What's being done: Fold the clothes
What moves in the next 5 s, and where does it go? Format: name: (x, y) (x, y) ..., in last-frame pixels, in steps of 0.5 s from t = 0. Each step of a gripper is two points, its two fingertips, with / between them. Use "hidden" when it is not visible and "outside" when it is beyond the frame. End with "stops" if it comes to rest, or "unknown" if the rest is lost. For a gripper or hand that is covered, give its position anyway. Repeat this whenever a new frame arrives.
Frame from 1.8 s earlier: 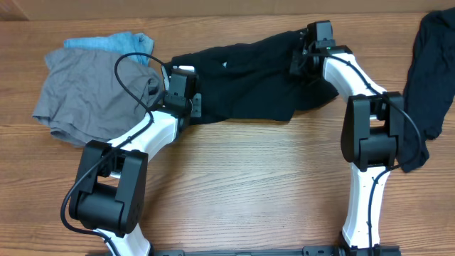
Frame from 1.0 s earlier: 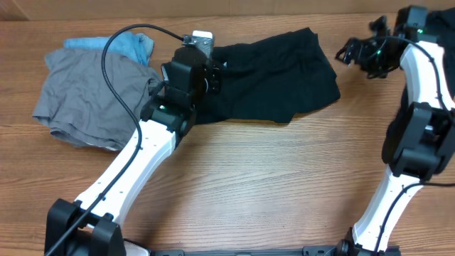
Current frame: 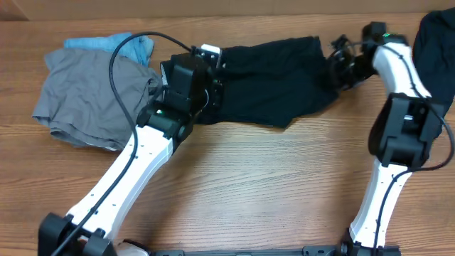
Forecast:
black shorts with white waistband lining: (253, 82) (321, 73) (286, 77) (287, 74) (287, 74) (286, 77) (269, 92) stops
robot's left gripper: (212, 77)/(214, 78) (201, 83)/(202, 84) (182, 89)/(183, 90) (179, 94)/(180, 94) (206, 91)/(207, 91) (221, 95)/(222, 95) (221, 97)/(221, 97) (231, 111)/(231, 111) (238, 127)/(238, 127) (238, 125)/(238, 126) (206, 90)/(239, 98)
robot's right gripper: (316, 82)/(316, 82) (385, 41)/(386, 41) (288, 60)/(288, 60) (239, 92)/(269, 78) (319, 31)/(319, 31) (266, 85)/(266, 85) (250, 89)/(250, 89) (272, 30)/(272, 30) (249, 56)/(249, 56) (288, 41)/(288, 41) (300, 53)/(300, 53)

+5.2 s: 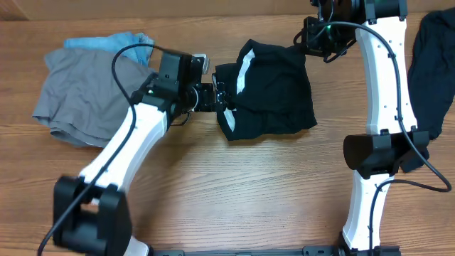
black shorts with white waistband lining: (268, 92) (268, 92) (268, 92) (268, 92) (268, 92) (267, 92) (264, 93) (261, 94) (257, 94) stops
robot's left gripper: (198, 96)/(230, 96) (215, 102)/(238, 94) (224, 101)/(244, 93) (203, 104)/(222, 92) (212, 99)/(233, 91) (217, 101)/(236, 91) (226, 99)/(245, 90) (235, 95)/(235, 95) (225, 90)/(240, 81) (198, 92)/(224, 82) (208, 104)/(233, 95)
robot's right gripper: (300, 53)/(300, 53) (301, 64)/(301, 64) (319, 80)/(319, 80) (315, 90)/(315, 90) (313, 89)/(313, 89) (309, 87)/(310, 87) (281, 95)/(281, 95) (269, 98)/(269, 98) (289, 83)/(289, 83) stops

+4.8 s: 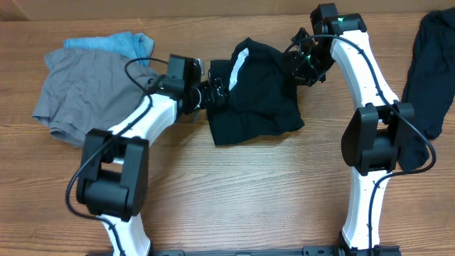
black shorts with white waistband lining: (256, 95) (256, 95) (256, 95) (258, 94) (250, 80) (147, 61) (82, 60) (85, 73) (91, 85) (88, 89) (87, 90)
robot's left gripper: (203, 102)/(229, 93) (218, 100)/(240, 90) (226, 98)/(243, 90) (232, 97)/(238, 94) (238, 88)/(239, 88) (145, 24)/(146, 23) (15, 55)/(15, 54) (70, 74)/(70, 73) (82, 128)/(82, 93) (66, 159)/(83, 124) (98, 159)/(138, 150)
robot's right gripper: (287, 84)/(287, 84) (285, 84)/(285, 84) (250, 91)/(250, 91) (318, 63)/(318, 63) (303, 91)/(303, 91) (303, 103)/(303, 103) (300, 115)/(301, 115) (291, 116)/(291, 116) (291, 118)/(292, 118) (299, 103)/(299, 103) (333, 121)/(334, 121)

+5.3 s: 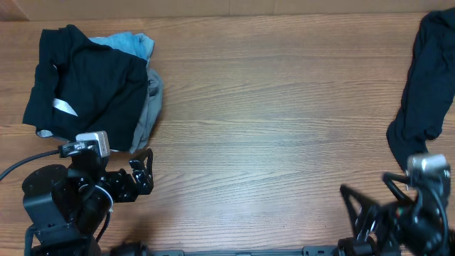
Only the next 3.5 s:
robot's left gripper: (110, 156)/(150, 152) (114, 164)/(150, 155) (105, 168)/(148, 165) (131, 164)/(168, 167) (139, 160)/(174, 165) stops
robot's right gripper: (342, 189)/(382, 177) (342, 205)/(385, 190) (341, 205)/(385, 190) (341, 205)/(385, 190) (341, 205)/(385, 190) (341, 205)/(385, 190) (333, 173)/(376, 158) (307, 160)/(343, 146)

